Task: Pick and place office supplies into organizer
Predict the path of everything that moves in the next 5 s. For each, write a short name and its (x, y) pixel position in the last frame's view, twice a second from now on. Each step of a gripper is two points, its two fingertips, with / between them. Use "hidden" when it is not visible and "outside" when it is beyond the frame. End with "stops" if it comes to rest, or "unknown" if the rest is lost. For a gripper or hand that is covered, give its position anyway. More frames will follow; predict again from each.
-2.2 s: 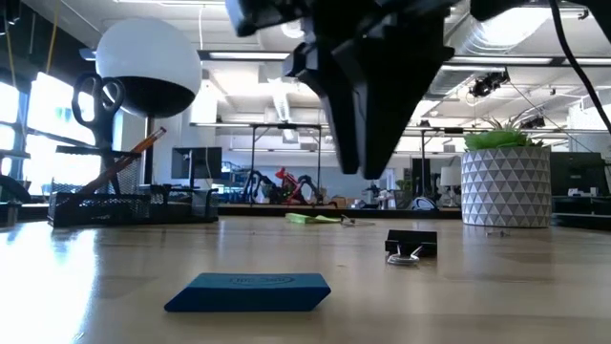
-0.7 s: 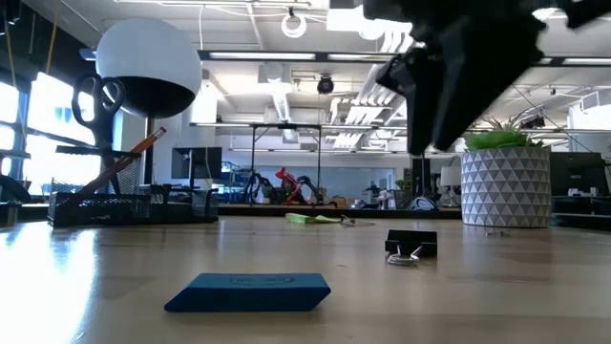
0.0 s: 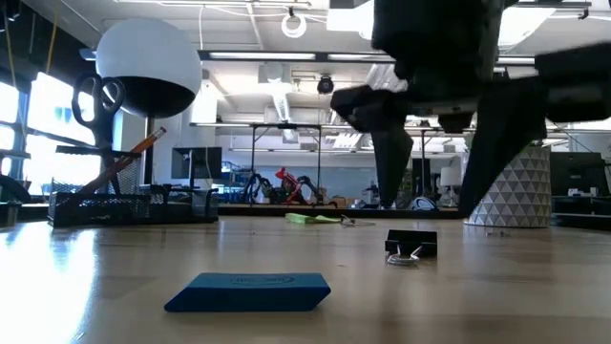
black binder clip: (411, 247) (411, 247) (419, 247) (378, 212) hidden hidden hidden hidden hidden hidden hidden
robot's right gripper: (461, 216)/(389, 208) (453, 246)/(380, 231) (459, 264)/(389, 248) (443, 254)/(407, 247) (192, 79)/(188, 72) (144, 101)/(150, 99) (104, 145)/(114, 141) (124, 159)/(135, 153) (126, 179)/(136, 172) (172, 148)/(175, 146) (238, 178)/(238, 175)

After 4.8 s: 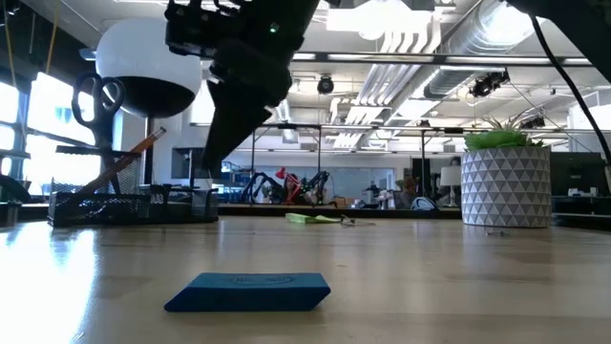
blue eraser: (250, 292) (250, 292) (250, 292) (250, 292) (248, 292) (245, 292) (208, 204) (172, 162) (154, 187) (136, 213) (129, 224)
robot's right gripper: (208, 168)/(209, 166) (265, 163)/(266, 158) (278, 107)/(279, 105) (233, 131)/(239, 133) (291, 286)/(278, 255) (287, 306)/(280, 282) (272, 275)/(270, 270) (204, 90)/(205, 92) (122, 90)/(124, 90) (116, 100)/(117, 100) (142, 151)/(145, 152)

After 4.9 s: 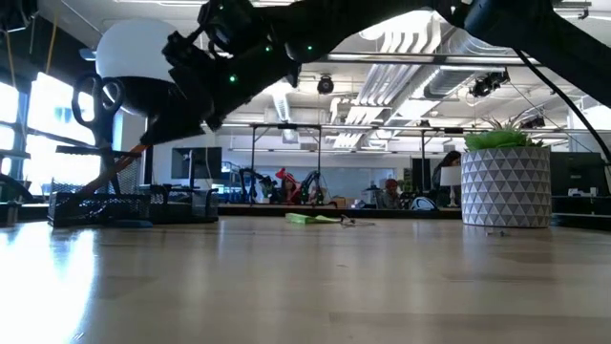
blue eraser: (129, 224) (129, 224) (129, 224) (119, 218) (95, 204) (97, 140) (101, 143) (108, 160) (110, 177) hidden hidden
robot's right gripper: (141, 140)/(142, 140) (134, 208)/(147, 205) (127, 225)/(141, 222) (122, 243)/(130, 241) (103, 206)/(109, 207) (95, 139)/(101, 138) (103, 132)/(108, 132) (107, 161)/(112, 159) (114, 170)/(123, 167) (105, 174)/(119, 171) (227, 181)/(228, 180)

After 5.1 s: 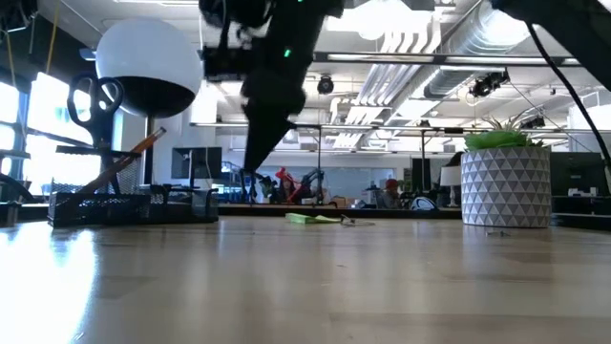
small metallic binder clip: (354, 222) (354, 222) (354, 222) (354, 222) (354, 222) (354, 222) (355, 222) (352, 215) (343, 198) (335, 181) hidden
robot's right gripper: (247, 174)/(247, 172) (346, 76)/(345, 76) (382, 128)/(380, 127) (347, 161)/(348, 161) (343, 200)/(344, 199) (347, 213)/(347, 211) (344, 232)/(344, 229) (355, 231)/(353, 231) (353, 233)/(351, 233) (338, 195)/(336, 197) (239, 103)/(242, 107)

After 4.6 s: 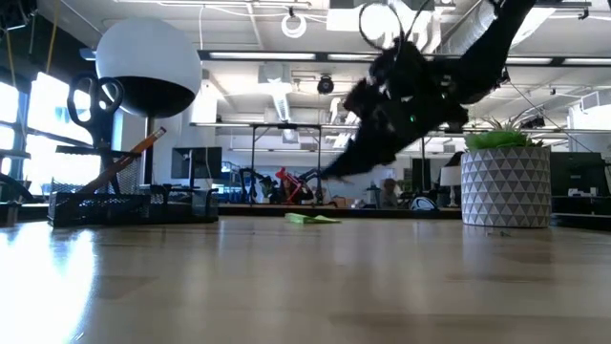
small metallic binder clip: (333, 178) hidden (103, 151) (100, 148) (97, 145) hidden hidden hidden hidden hidden hidden
robot's right gripper: (327, 177)/(324, 181) (210, 95)/(215, 99) (109, 141)/(119, 142) (93, 153)/(101, 148) (93, 142)/(102, 137) (95, 168)/(105, 160) (95, 175)/(107, 168) (92, 170)/(110, 159) (256, 176)/(257, 170) (404, 169)/(400, 165) (495, 200)/(493, 201)

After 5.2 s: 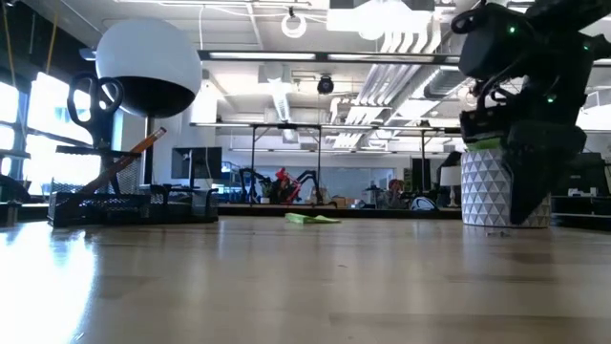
tiny silver clip: (496, 233) (496, 233) (496, 233) (496, 233) (495, 233) (487, 222) (441, 143) (415, 81) (413, 66) (410, 58) (408, 49)
robot's left gripper: outside outside outside outside outside outside outside (350, 43)/(344, 51) (384, 45)/(381, 65) (395, 55)/(394, 70) (403, 51)/(403, 58)
robot's right gripper: (514, 224)/(513, 222) (496, 220)/(496, 219) (502, 228)/(501, 226) (501, 237)/(500, 233) (505, 238)/(502, 236) (500, 235)/(498, 234) (452, 154)/(449, 157) (431, 85)/(427, 91) (419, 56)/(415, 63) (416, 44)/(411, 53) (417, 43)/(412, 52)

